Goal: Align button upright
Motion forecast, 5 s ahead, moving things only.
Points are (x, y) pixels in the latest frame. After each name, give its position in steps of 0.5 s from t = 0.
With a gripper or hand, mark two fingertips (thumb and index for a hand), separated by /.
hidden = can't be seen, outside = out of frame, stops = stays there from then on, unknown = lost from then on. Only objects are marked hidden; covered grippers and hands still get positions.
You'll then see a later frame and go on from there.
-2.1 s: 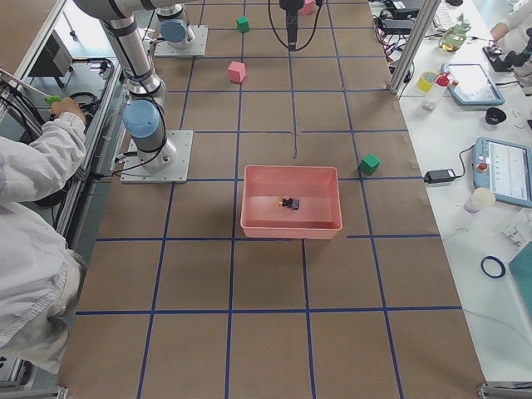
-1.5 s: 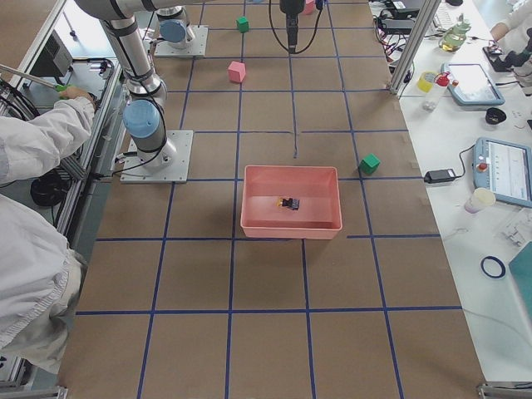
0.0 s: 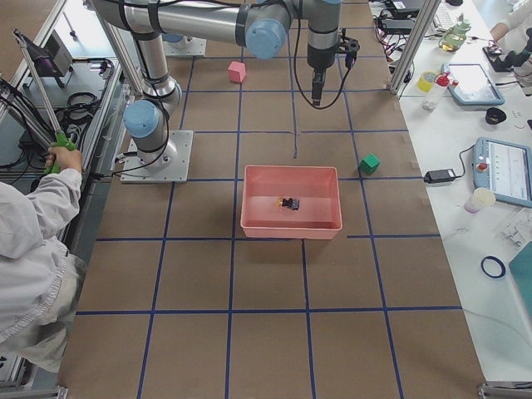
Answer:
right gripper: (316, 106)/(316, 97) (311, 142)/(311, 133) (306, 179)/(305, 169) (302, 199)/(302, 189) (300, 204)/(300, 194) (298, 208)/(298, 198) (298, 211)/(297, 201) (297, 212)/(296, 202) stops
hand on the left: (52, 150)/(60, 147) (38, 190)/(47, 187) (24, 230)/(34, 226) outside outside outside outside outside outside outside outside

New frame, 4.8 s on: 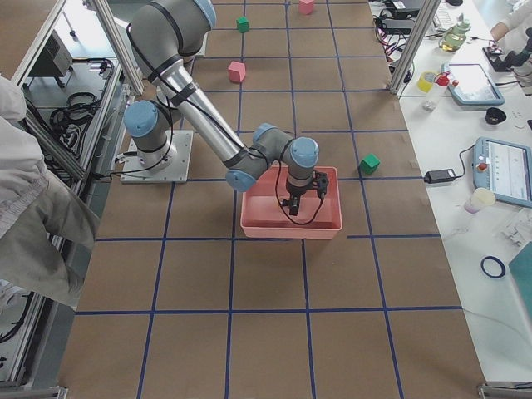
black push button with yellow cap: (288, 203) (288, 203) (290, 200) (291, 197) (294, 179) (300, 141) (306, 103) (301, 93) (296, 85) (291, 77) (289, 79)
right gripper: (293, 214)/(293, 202) (293, 212)/(293, 203) (294, 208)/(294, 200) (296, 204)/(296, 197) (299, 185)/(299, 178) (306, 146)/(306, 140) (312, 107)/(312, 101) (307, 97)/(307, 92) (301, 89)/(301, 84) (295, 80)/(295, 77) (293, 82)/(293, 79)

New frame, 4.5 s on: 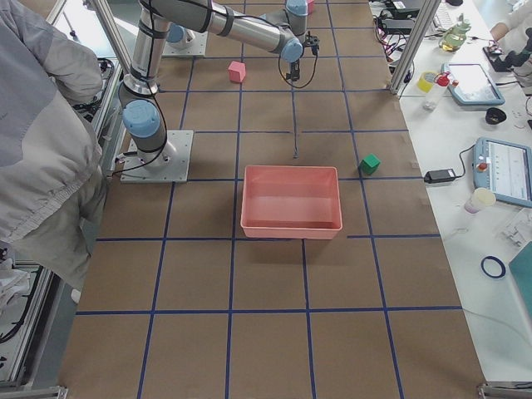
right gripper: (294, 80)/(294, 76) (293, 82)/(293, 79) (292, 85)/(292, 81) (291, 86)/(291, 83) (291, 87)/(291, 82) (292, 87)/(292, 81) (296, 79)/(296, 72) (293, 70)/(292, 64) (287, 62)/(286, 57) stops

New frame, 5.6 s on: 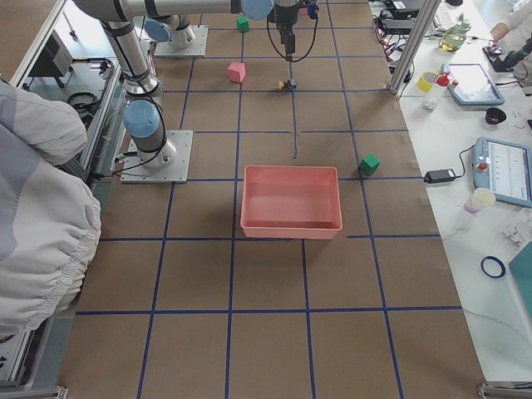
black push button with yellow cap: (287, 85) (287, 85) (287, 85) (287, 85) (287, 85) (287, 85) (289, 79) (293, 71) (296, 63) (296, 66) (296, 71)
left gripper: (288, 32)/(291, 27) (286, 52)/(290, 48) (285, 73)/(289, 68) (284, 80)/(288, 75) (284, 84)/(287, 79) (283, 87)/(286, 82) (286, 81)/(289, 77) (289, 72)/(294, 69) (293, 63)/(298, 61) (293, 64)/(299, 63) (293, 68)/(299, 69)
hand on the left: outside outside (25, 104)/(31, 93) outside outside outside outside outside (12, 260)/(20, 268) outside outside

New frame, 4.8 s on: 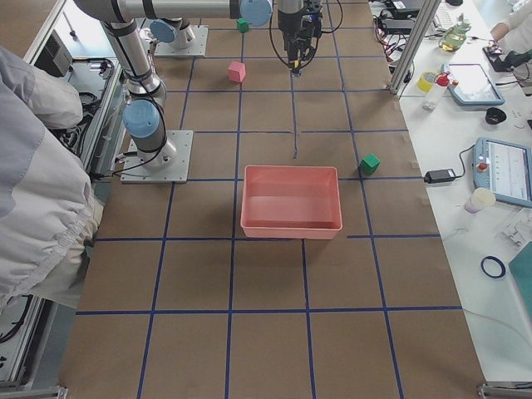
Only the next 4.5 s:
black push button with yellow cap: (296, 69) (296, 74) (294, 77) (292, 80) stops
left gripper: (293, 67)/(299, 67) (293, 71)/(299, 73) (291, 74)/(297, 76) (288, 77)/(295, 79) (291, 65)/(302, 69) (296, 48)/(313, 53) outside outside outside outside

